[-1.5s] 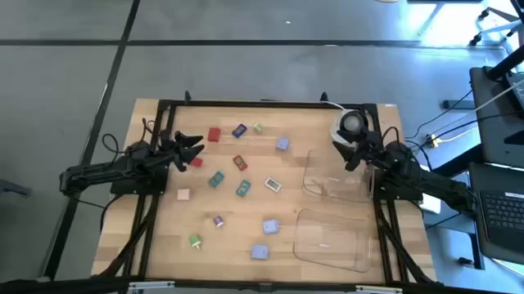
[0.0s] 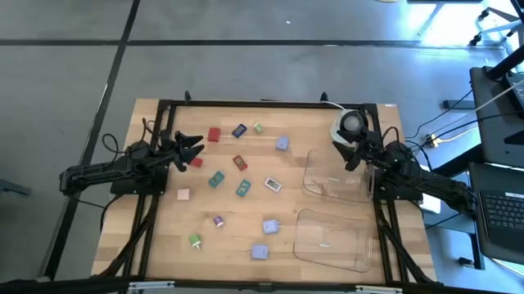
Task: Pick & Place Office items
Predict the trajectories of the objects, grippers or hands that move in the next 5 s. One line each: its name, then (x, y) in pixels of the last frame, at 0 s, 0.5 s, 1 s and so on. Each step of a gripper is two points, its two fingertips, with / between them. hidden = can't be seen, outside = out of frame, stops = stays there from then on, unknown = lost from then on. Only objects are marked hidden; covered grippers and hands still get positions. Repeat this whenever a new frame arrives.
robot's left gripper: (204, 138)/(205, 146) (204, 138)/(205, 146) (204, 138)/(205, 146) (200, 131)/(203, 137) (193, 124)/(197, 127) (186, 115)/(193, 118) (200, 106)/(212, 112) (209, 114)/(221, 118) (207, 129)/(220, 131) (205, 133)/(218, 136) (208, 136)/(217, 138)
robot's right gripper: (333, 141)/(337, 132) (333, 141)/(337, 132) (333, 141)/(337, 132) (334, 138)/(339, 129) (337, 134)/(337, 132) (352, 118)/(355, 119) (358, 113)/(360, 116) (353, 116)/(355, 117) (357, 114)/(357, 115) (358, 114)/(357, 114) (365, 109)/(364, 110)

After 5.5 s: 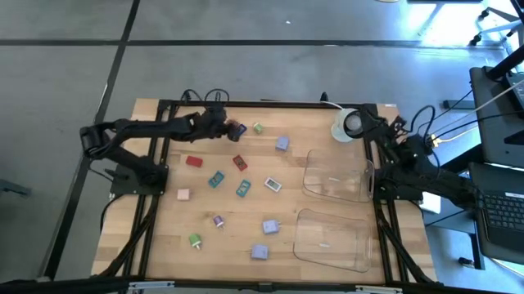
red block: (232, 127) (244, 116) (250, 130) (256, 144) (258, 147) (258, 149) (259, 148) (274, 130) (292, 124) (317, 155) hidden
robot's left gripper: (231, 124)/(239, 127) (242, 110)/(250, 119) (250, 125)/(257, 134) (258, 141)/(264, 150) (259, 142)/(265, 152) (261, 145)/(266, 156) (261, 141)/(267, 153) (259, 145)/(265, 156) stops
robot's right gripper: (359, 107)/(362, 106) (320, 99)/(328, 96) (277, 121)/(287, 120) (262, 145)/(274, 143) (256, 151)/(266, 148) (258, 147)/(263, 146) (259, 145)/(262, 144) (272, 128)/(276, 127) (293, 115)/(295, 112) (313, 161)/(317, 158) (336, 177)/(341, 175)

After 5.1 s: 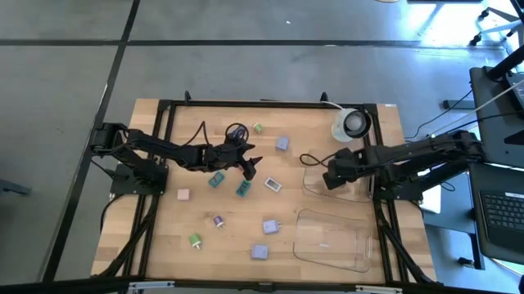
red toy car: (240, 163) (240, 163) hidden hidden (240, 163) (240, 163) (240, 163) (249, 150) (264, 128) (267, 112) (267, 115)
robot's left gripper: (255, 147)/(263, 157) (255, 147)/(262, 157) (253, 143)/(261, 153) (248, 160)/(250, 172) (245, 158)/(241, 170) (245, 157)/(239, 169) (246, 161)/(239, 171) (245, 161)/(242, 168) (268, 126)/(269, 134) (269, 104)/(271, 113) (268, 112)/(272, 120)
robot's right gripper: (337, 179)/(343, 176) (334, 175)/(341, 174) (329, 178)/(341, 175) (322, 170)/(332, 158) (321, 161)/(332, 151) (311, 157)/(323, 148) (309, 156)/(321, 149) (310, 152)/(323, 144) (298, 131)/(310, 127) (296, 109)/(305, 107) (282, 115)/(290, 113)

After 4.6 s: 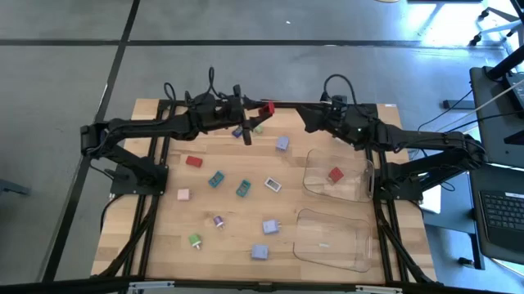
red toy car: (267, 109) (268, 117) (268, 124) (269, 127) (270, 127) (274, 125) (277, 137) (276, 159) (276, 181) (298, 206) (320, 231)
robot's left gripper: (270, 105)/(272, 115) (270, 116)/(273, 124) (272, 121)/(275, 130) (273, 123)/(275, 132) (272, 122)/(276, 132) (270, 119)/(276, 129) (250, 118)/(257, 128) (237, 120)/(244, 129) (233, 120)/(241, 129) (238, 135)/(248, 140) (243, 151)/(252, 158)
robot's right gripper: (296, 105)/(305, 104) (278, 118)/(286, 117) (267, 128)/(275, 126) (269, 127)/(273, 127) (270, 128)/(272, 128) (276, 123)/(278, 123) (280, 120)/(282, 120) (276, 116)/(276, 115) (279, 185)/(279, 184) (308, 237)/(308, 234) (327, 236)/(329, 233)

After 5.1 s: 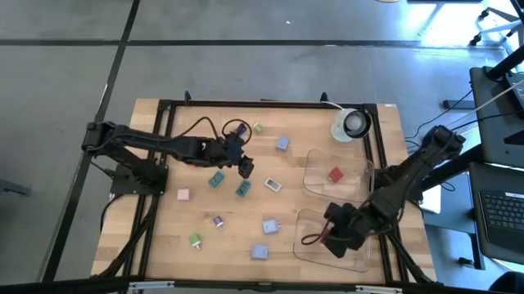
teal toy car: (216, 179) (216, 179) (216, 179) (216, 179) hidden hidden hidden (263, 163) (265, 165) (267, 171) (268, 175)
robot's left gripper: (244, 152)/(252, 160) (244, 153)/(252, 160) (243, 155)/(250, 164) (216, 165)/(224, 175) (211, 172)/(218, 183) (210, 177)/(215, 187) (214, 177)/(218, 183) (252, 166)/(255, 173) (268, 165)/(269, 174) (264, 166)/(266, 175) (262, 180)/(264, 188)
robot's right gripper: (326, 237)/(328, 234) (323, 235)/(325, 232) (322, 239)/(328, 231) (315, 226)/(323, 216) (313, 212)/(320, 203) (313, 211)/(320, 202) (309, 206)/(317, 198) (302, 184)/(310, 179) (299, 172)/(305, 165) (288, 174)/(293, 169) (267, 182)/(275, 180)

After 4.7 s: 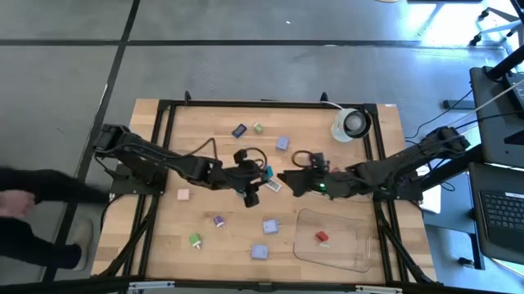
teal toy car: (268, 173) (268, 177) (269, 180) (269, 183) (270, 184) (275, 188) (296, 212) (314, 231) hidden hidden hidden
robot's left gripper: (265, 172)/(267, 181) (262, 180)/(265, 188) (267, 182)/(267, 191) (267, 180)/(267, 189) (267, 182)/(267, 194) (266, 181)/(267, 195) (262, 179)/(264, 193) (258, 179)/(260, 192) (258, 178)/(260, 191) (258, 176)/(261, 189) (248, 180)/(253, 192)
robot's right gripper: (277, 174)/(283, 172) (265, 184)/(273, 183) (265, 180)/(272, 179) (268, 181)/(271, 181) (267, 182)/(270, 181) (272, 178)/(274, 177) (290, 189)/(292, 187) (323, 230)/(324, 227) (337, 236)/(340, 234) (335, 235)/(338, 232) (335, 241)/(343, 234)

